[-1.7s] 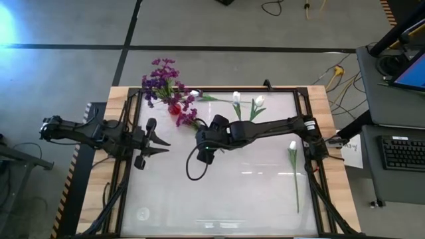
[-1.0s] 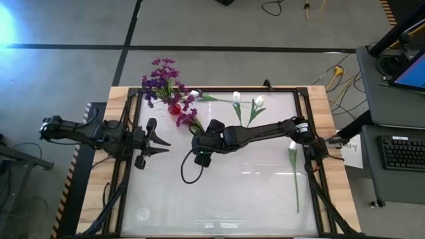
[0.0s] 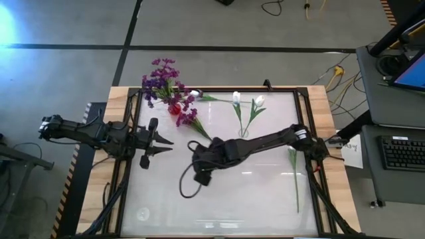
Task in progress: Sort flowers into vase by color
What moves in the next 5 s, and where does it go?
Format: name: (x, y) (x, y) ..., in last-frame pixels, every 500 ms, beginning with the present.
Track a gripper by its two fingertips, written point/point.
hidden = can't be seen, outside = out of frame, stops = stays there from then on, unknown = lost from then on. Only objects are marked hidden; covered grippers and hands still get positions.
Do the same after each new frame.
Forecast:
magenta flower sprig: (195, 125) (195, 125) (195, 125) (195, 125) (194, 133) (193, 142) (188, 163) (187, 175) (181, 171) (175, 167) (173, 166)
robot's right gripper: (199, 169)/(205, 158) (193, 153)/(200, 143) (198, 139)/(205, 130) (195, 140)/(200, 132) (197, 142)/(199, 139) (200, 151)/(200, 150) (197, 168)/(197, 168) (201, 181)/(201, 181) (194, 188)/(194, 188) (188, 175)/(188, 175) (187, 172)/(187, 172)

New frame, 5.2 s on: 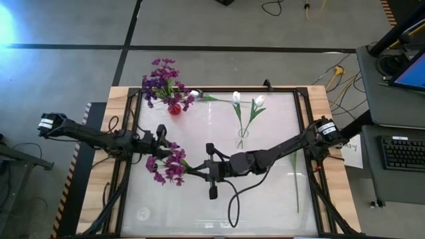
magenta flower sprig: (173, 165) (172, 162) (172, 156) (171, 146) (168, 136) (164, 123) (152, 87) (150, 70) (154, 70) (158, 72) (154, 71)
red vase: (174, 108) (174, 108) (174, 108) (174, 108) (174, 108) (174, 108) (174, 108) (174, 108) (176, 106) (181, 101) (185, 98)
purple and magenta flower bunch: (166, 85) (166, 85) (166, 85) (166, 85) (166, 85) (166, 85) (166, 85) (166, 85) (168, 84) (175, 80) (181, 76)
robot's left gripper: (179, 148)/(178, 152) (180, 148)/(179, 152) (181, 150)/(178, 159) (189, 151)/(186, 162) (194, 152)/(194, 154) (185, 135)/(185, 135) (168, 95)/(168, 95) (164, 79)/(164, 79) (168, 80)/(168, 80) stops
robot's right gripper: (187, 172)/(187, 172) (187, 172)/(187, 172) (185, 162)/(185, 162) (183, 152)/(183, 152) (182, 153)/(183, 152) (190, 148)/(193, 138) (196, 149)/(200, 138) stops

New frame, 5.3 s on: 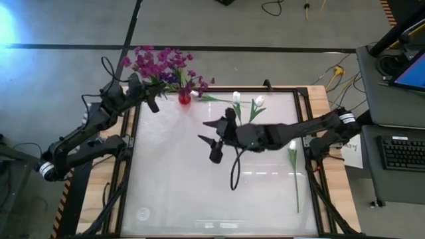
magenta flower sprig: (149, 70) (150, 72) (150, 72) (150, 72) (152, 71) (155, 70) (158, 67) (159, 66) (159, 66) (161, 67) (166, 68)
purple and magenta flower bunch: (181, 76) (181, 76) (181, 76) (181, 76) (181, 76) (180, 76) (177, 75) (176, 75) (172, 76) stops
robot's left gripper: (164, 83)/(164, 83) (165, 86)/(165, 86) (166, 87)/(166, 87) (167, 87)/(167, 87) (168, 87)/(168, 87) (170, 84)/(170, 84) (171, 80)/(171, 80) stops
robot's right gripper: (198, 134)/(203, 124) (210, 63)/(217, 54) (229, 57)/(235, 53) (223, 74)/(228, 72) (208, 78)/(212, 76) (198, 82)/(201, 80) (193, 84)/(194, 83) (187, 86)/(187, 85) (183, 90)/(183, 90) (180, 95)/(181, 94) (180, 95)/(181, 94)

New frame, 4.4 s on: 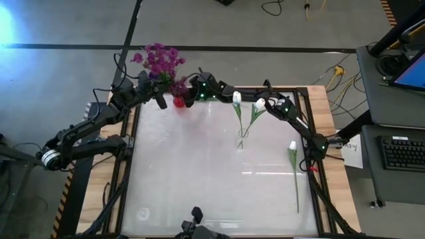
magenta flower sprig: (159, 66) (165, 68) (171, 69) (165, 69) (163, 70) (163, 70) (162, 69) (156, 71) (154, 76) (156, 85) (160, 86)
robot's left gripper: (172, 81)/(172, 81) (173, 83)/(173, 83) (178, 83)/(178, 83) (174, 83)/(174, 83) (172, 86)/(172, 86) (172, 87)/(172, 87) (171, 85)/(171, 85) (169, 85)/(169, 85) (169, 89)/(169, 89) (174, 99)/(174, 99) (176, 98)/(176, 98)
robot's right gripper: (180, 94)/(181, 94) (180, 95)/(181, 94) (180, 94)/(181, 94) (186, 94)/(187, 94) (188, 82)/(188, 81) (184, 84)/(184, 84) (182, 86)/(183, 86) (183, 85)/(184, 84) (187, 80)/(188, 79) (190, 65)/(191, 63) (182, 92)/(182, 87)

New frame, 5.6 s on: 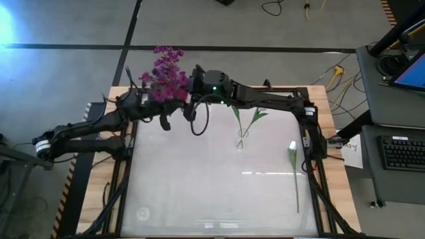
magenta flower sprig: (169, 88) (176, 85) (189, 80) (192, 73) stops
robot's left gripper: (184, 101)/(184, 101) (185, 107)/(186, 110) (169, 106)/(175, 114) (170, 99)/(177, 106) (172, 97)/(179, 102) (174, 95)/(181, 101) (174, 96)/(182, 101) (174, 94)/(185, 103) (176, 88)/(187, 96) (175, 89)/(186, 94) (174, 88)/(185, 93)
robot's right gripper: (171, 101)/(174, 87) (173, 95)/(174, 94) (187, 87)/(188, 86) (192, 78)/(192, 77) stops

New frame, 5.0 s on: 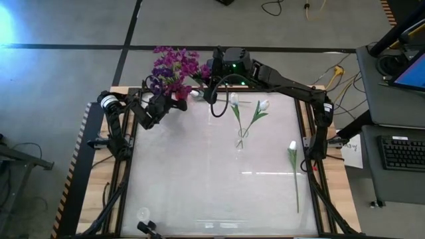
magenta flower sprig: (193, 70) (193, 70) (193, 71) (193, 71) (191, 70) (187, 70) (184, 70) (186, 68) (188, 64) (185, 68) (183, 70)
red vase: (181, 94) (181, 94) (181, 95) (182, 98) (182, 102) (181, 106) stops
purple and magenta flower bunch: (171, 74) (171, 74) (171, 74) (171, 77) (170, 82) (170, 85) stops
clear glass vase: (242, 139) (242, 139) (242, 139) (242, 139) (242, 139) (242, 140) (243, 142) (245, 145) (245, 144) (246, 146) (250, 158)
white tulip: (236, 113) (236, 113) (236, 113) (236, 113) (236, 113) (236, 114) (235, 118) (237, 118) (237, 117) (235, 119) (238, 128)
white tulip: (256, 118) (256, 118) (256, 118) (256, 118) (256, 118) (256, 118) (256, 118) (256, 121) (253, 118) (253, 120) (245, 127)
robot's left gripper: (174, 88)/(185, 93) (176, 89)/(183, 92) (176, 89)/(183, 92) (179, 92)/(184, 94) (179, 98)/(184, 101) (179, 103)/(183, 106) stops
robot's right gripper: (194, 77)/(194, 76) (194, 77)/(194, 76) (194, 77)/(194, 77) (194, 77)/(195, 76) (195, 76)/(195, 75) (185, 75)/(186, 74) (184, 72)/(184, 72) (184, 70)/(184, 70) (185, 66)/(185, 66) (183, 69)/(183, 68) (181, 72)/(182, 72)

